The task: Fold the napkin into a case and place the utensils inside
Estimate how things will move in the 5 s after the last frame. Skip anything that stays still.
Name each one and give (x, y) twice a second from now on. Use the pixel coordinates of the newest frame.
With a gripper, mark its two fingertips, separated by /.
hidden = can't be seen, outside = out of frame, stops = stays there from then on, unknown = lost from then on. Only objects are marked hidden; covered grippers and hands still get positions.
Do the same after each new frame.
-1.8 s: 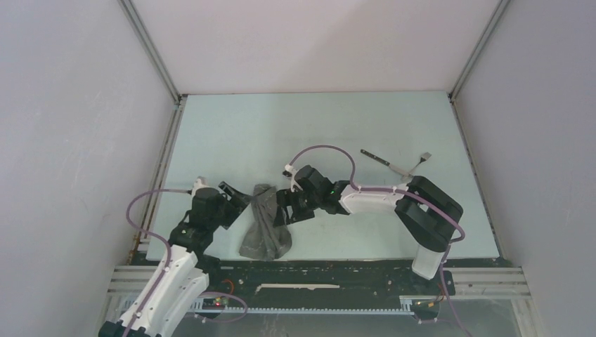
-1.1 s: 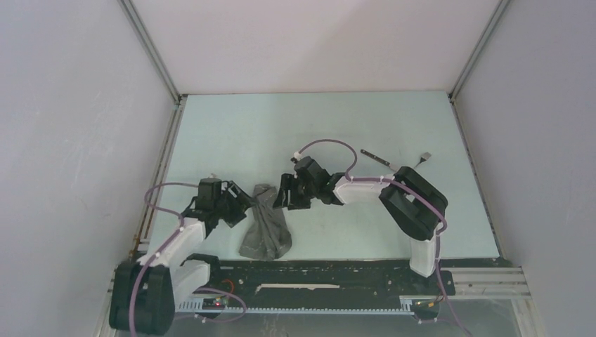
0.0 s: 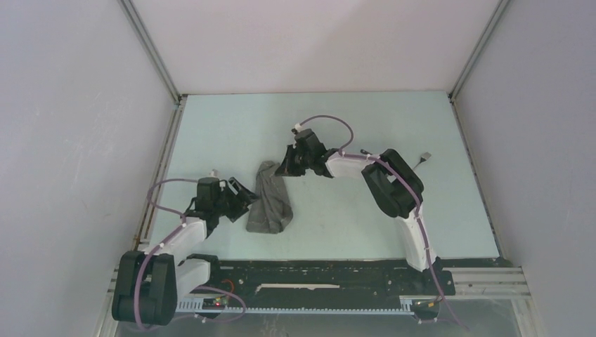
robot's left gripper: (248, 208)/(258, 197) (260, 214)/(264, 209) (262, 220)/(266, 215) (263, 220)/(266, 216) (263, 221)/(266, 217) (266, 223)/(268, 220) stops
robot's right gripper: (278, 173)/(278, 173) (279, 174)/(292, 174) (289, 187)/(300, 182) (292, 194)/(299, 190) (297, 197)/(297, 196) (280, 198)/(280, 198) (274, 206)/(274, 206) (266, 211)/(274, 208) (272, 213)/(276, 210) (271, 212)/(276, 208) (274, 208)/(274, 208)

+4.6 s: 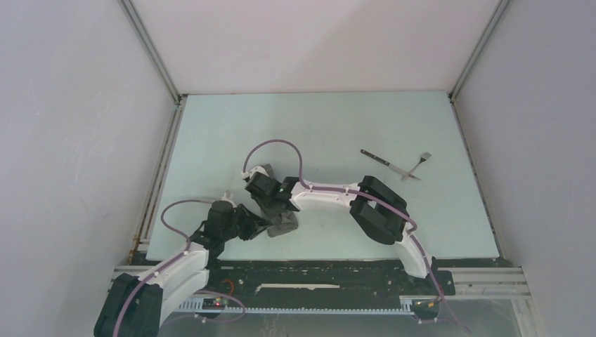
robot's left gripper: (268, 224)/(270, 222) (268, 224)/(269, 222) (268, 224)/(270, 223) (269, 224)/(270, 223) (254, 213)/(261, 206) (259, 190)/(260, 188) stops
robot's right gripper: (270, 212)/(275, 208) (274, 208)/(274, 208) (271, 207)/(271, 207) (265, 210)/(265, 210) (265, 209)/(265, 209) (264, 208)/(264, 208) (261, 213)/(267, 212) (256, 206)/(262, 204) (264, 226)/(268, 225) (262, 232)/(267, 228) (266, 229)/(273, 225)

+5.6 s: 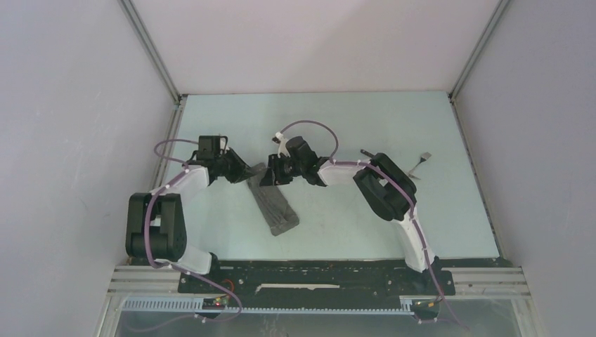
robot's left gripper: (254, 173)/(255, 172) (242, 178)/(243, 177) (230, 177)/(231, 177) (232, 181)/(235, 178) (247, 172)/(248, 172) (248, 175)/(250, 174) (248, 176)/(251, 175) (249, 178)/(252, 178) (250, 175)/(250, 175) stops
robot's right gripper: (260, 184)/(265, 184) (245, 171)/(253, 169) (248, 178)/(253, 176) (253, 172)/(253, 172) (258, 175)/(258, 175) (257, 171)/(257, 171) (256, 171)/(256, 171) (257, 171)/(257, 171) (255, 172)/(255, 172) (253, 177)/(253, 177) (250, 181)/(250, 181)

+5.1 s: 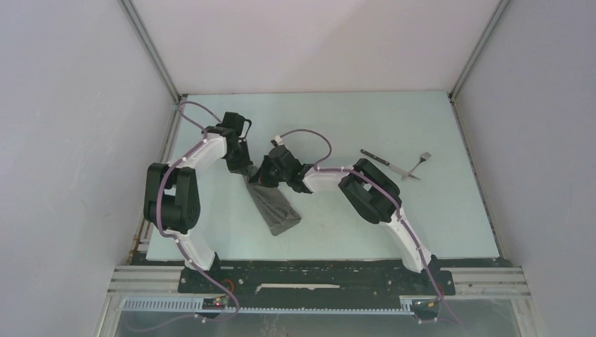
gray cloth napkin: (273, 201) (267, 198) (262, 196) (257, 194) stops
robot's left gripper: (247, 173)/(247, 173) (246, 178)/(246, 178) (241, 175)/(241, 175) (228, 174)/(237, 170) (222, 188)/(226, 184) (224, 188)/(228, 184) (218, 171)/(219, 169) (230, 175)/(230, 175) (225, 165)/(226, 165) (232, 174)/(232, 174) (232, 174)/(232, 174)
robot's right gripper: (251, 182)/(251, 182) (247, 179)/(247, 179) (240, 177)/(240, 177) (235, 178)/(235, 178) (234, 178)/(234, 178) (229, 178)/(229, 178) (231, 179)/(232, 179) (232, 179)/(232, 179) (232, 179)/(232, 179) (232, 180)/(233, 180) (230, 191)/(243, 181)

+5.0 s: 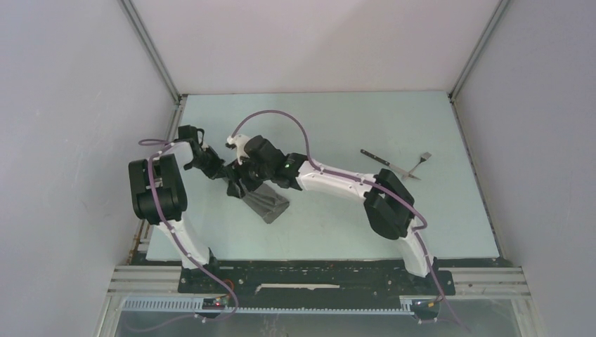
gray cloth napkin: (257, 194) (257, 194) (257, 194) (256, 194) (256, 194) (257, 194) (262, 193) (269, 192) (278, 189) (285, 188) (283, 189)
robot's left gripper: (232, 174)/(232, 174) (232, 174)/(232, 174) (232, 174)/(232, 174) (232, 174)/(232, 174) (232, 174)/(232, 174) (228, 173)/(230, 170) (207, 151)/(212, 147) (225, 166)/(230, 162) (257, 168)/(262, 165) (277, 158)/(279, 156) (274, 162)/(276, 160)
robot's right gripper: (231, 192)/(243, 181) (252, 203)/(261, 186) (250, 205)/(259, 191) (252, 208)/(259, 197) (253, 209)/(260, 198) (257, 202)/(257, 202) (255, 204)/(255, 204) (272, 193)/(272, 193) (298, 186)/(303, 189) (278, 196)/(285, 195) (286, 224)/(294, 223)

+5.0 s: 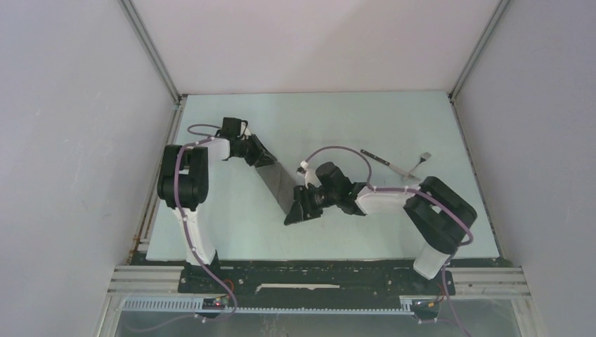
gray cloth napkin: (283, 189) (283, 189) (284, 191) (285, 193) (287, 190) (292, 184) (296, 178) (300, 177) stops
robot's left gripper: (273, 162)/(275, 159) (272, 158)/(276, 154) (268, 157)/(273, 152) (262, 164)/(268, 159) (260, 139)/(269, 134) (287, 155)/(297, 149) (281, 164)/(291, 159) (277, 166)/(288, 161) (254, 184)/(265, 177) (267, 176)/(275, 169) (263, 169)/(274, 162)
robot's right gripper: (286, 221)/(294, 219) (290, 204)/(296, 206) (282, 197)/(289, 197) (284, 218)/(292, 218) (270, 233)/(281, 229) (288, 219)/(300, 219) (315, 185)/(325, 189) (321, 188)/(332, 192) (370, 158)/(388, 162) (390, 171)/(403, 166) (385, 165)/(394, 159)

